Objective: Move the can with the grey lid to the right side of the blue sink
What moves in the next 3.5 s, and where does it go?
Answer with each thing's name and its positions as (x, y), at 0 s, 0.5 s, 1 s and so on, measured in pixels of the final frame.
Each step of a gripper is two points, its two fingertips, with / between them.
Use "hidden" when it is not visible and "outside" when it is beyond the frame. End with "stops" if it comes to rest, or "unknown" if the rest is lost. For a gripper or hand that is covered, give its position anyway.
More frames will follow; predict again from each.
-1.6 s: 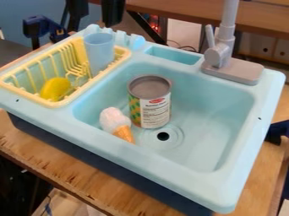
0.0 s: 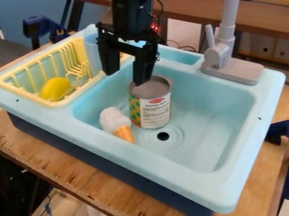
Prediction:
can with grey lid: (149, 101) (150, 102) (151, 102) (152, 103) (154, 104) (181, 117) (198, 124) (202, 123)
black robot gripper: (112, 74)/(140, 84) (118, 77)/(146, 86) (124, 81)/(151, 88) (127, 88)/(153, 94) (127, 98)/(154, 101) (151, 114)/(181, 114) (161, 114)/(193, 113) (151, 89)/(184, 93)

